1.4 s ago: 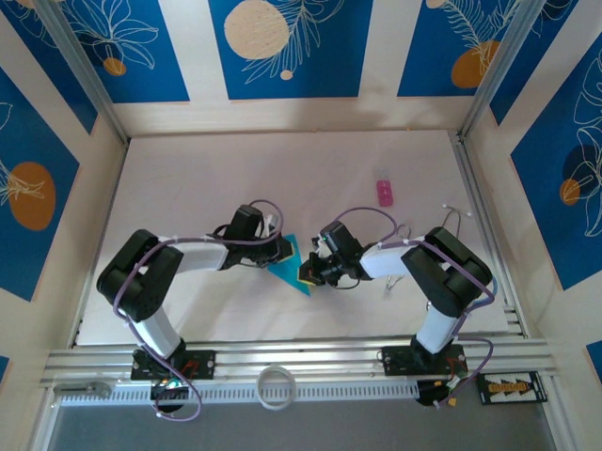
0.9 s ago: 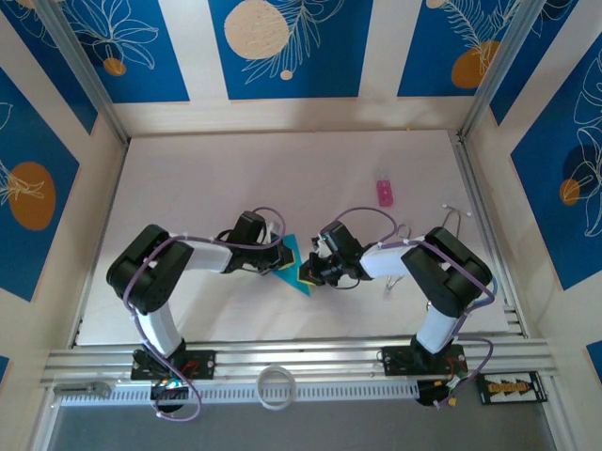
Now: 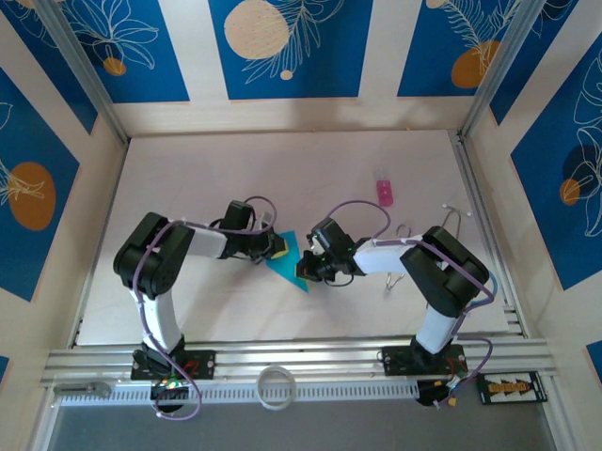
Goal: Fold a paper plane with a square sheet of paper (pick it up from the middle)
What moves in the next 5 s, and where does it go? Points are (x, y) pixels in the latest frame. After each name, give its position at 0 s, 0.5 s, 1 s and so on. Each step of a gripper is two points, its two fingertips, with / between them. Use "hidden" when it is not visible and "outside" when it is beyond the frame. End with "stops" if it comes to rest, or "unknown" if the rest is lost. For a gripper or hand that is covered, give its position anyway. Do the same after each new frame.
robot's left gripper: (286, 250)/(286, 250) (272, 233)/(272, 233) (266, 221)/(267, 220) (287, 245)/(288, 244) (285, 250)/(286, 249) stops
robot's right gripper: (299, 275)/(299, 276) (299, 275)/(300, 275) (300, 276)/(300, 276) (300, 277)/(301, 277) (293, 268)/(294, 268) (291, 269)/(291, 269) (312, 290)/(312, 290) (301, 281)/(301, 281) (313, 289)/(315, 290) (311, 282)/(317, 286) (310, 289)/(316, 292)

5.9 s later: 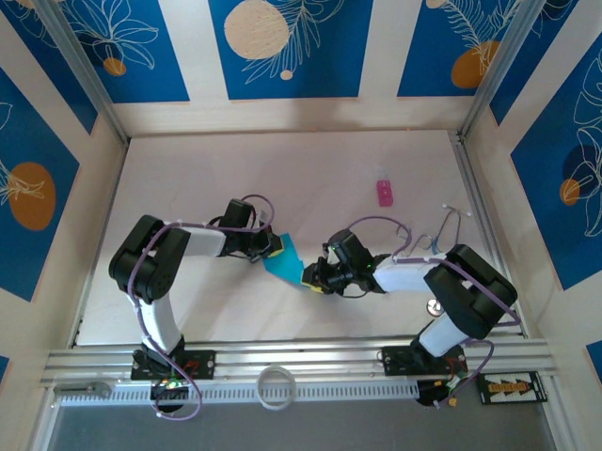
blue folded paper: (284, 259) (284, 259) (288, 257) (292, 254) (307, 238) (331, 214) (326, 221) (300, 247) (298, 253) stops
robot's left gripper: (282, 249)/(282, 249) (281, 249)/(282, 248) (280, 233)/(284, 231) (270, 219)/(274, 217) (241, 216)/(254, 214) (215, 223)/(244, 219) (199, 230)/(231, 223) (190, 225)/(223, 217) (224, 226)/(244, 222) (243, 234)/(255, 230) (256, 236)/(263, 233)
robot's right gripper: (303, 280)/(308, 283) (307, 281)/(309, 282) (312, 278)/(312, 278) (316, 276)/(316, 276) (325, 262)/(325, 263) (351, 245)/(352, 245) (346, 247)/(346, 247) (305, 276)/(309, 271) (306, 259)/(310, 258) (301, 265)/(302, 265) (300, 270)/(301, 270)

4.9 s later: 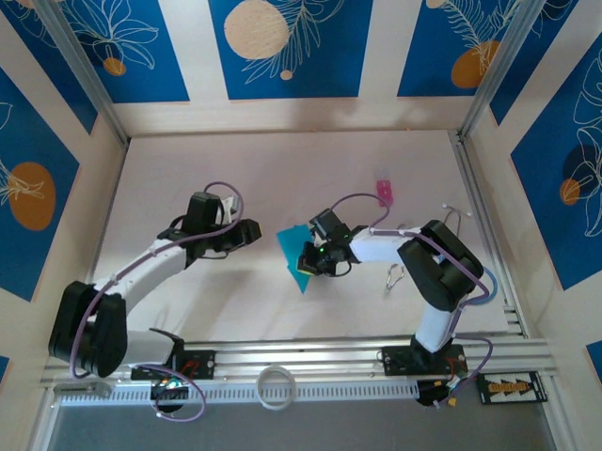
robot's left gripper: (252, 236)/(260, 233) (275, 238)/(279, 236) (286, 237)/(290, 234) (290, 239)/(294, 237) (288, 246)/(290, 245) (289, 246)/(290, 246) (289, 246)/(290, 246) (289, 246)/(290, 246) (288, 243)/(292, 241) (293, 250)/(295, 249) (289, 257)/(290, 257)
robot's right gripper: (301, 269)/(302, 269) (294, 272)/(295, 272) (298, 261)/(301, 264) (318, 256)/(323, 260) (318, 258)/(325, 264) (314, 254)/(321, 260) (310, 250)/(316, 255) (310, 248)/(313, 251) (314, 251)/(314, 251) stops

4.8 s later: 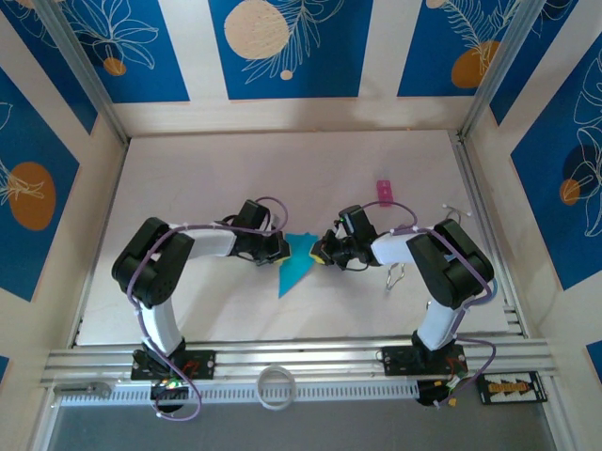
robot's left gripper: (289, 257)/(290, 256) (290, 257)/(290, 256) (290, 256)/(291, 256) (283, 248)/(292, 249) (290, 267)/(300, 274) (294, 270)/(305, 279) (290, 269)/(298, 276) (291, 271)/(295, 274) (292, 272)/(293, 272) (294, 275)/(295, 275) (297, 273)/(297, 274)
robot's right gripper: (312, 254)/(312, 254) (309, 251)/(313, 254) (310, 252)/(312, 253) (312, 249)/(312, 249) (313, 248)/(313, 249) (312, 249)/(313, 250) (312, 250)/(312, 250) (312, 250)/(312, 250) (312, 250)/(312, 250) (321, 241)/(325, 246) (331, 246)/(335, 251)

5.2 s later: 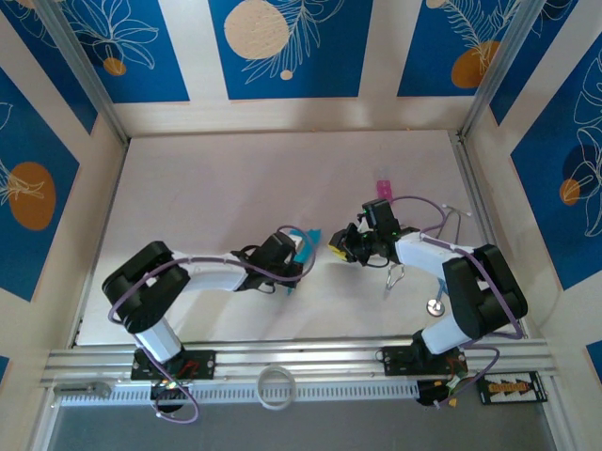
robot's right gripper: (330, 246)/(335, 250) (329, 246)/(333, 251) (320, 246)/(324, 249) (314, 248)/(315, 249) (302, 251)/(303, 252) stops

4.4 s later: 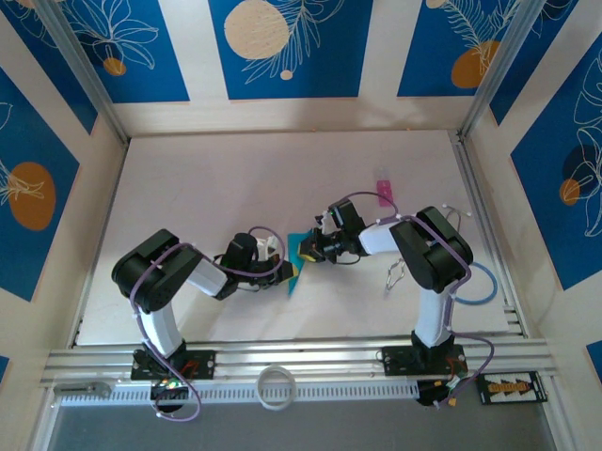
robot's left gripper: (296, 273)/(296, 273) (293, 275)/(296, 274) (293, 283)/(293, 283) (291, 290)/(292, 290) (290, 293)/(291, 293) (289, 296)/(289, 296) (288, 293)/(291, 293) (295, 277)/(297, 278) (302, 273)/(302, 273) (298, 287)/(298, 287) (295, 297)/(295, 297)

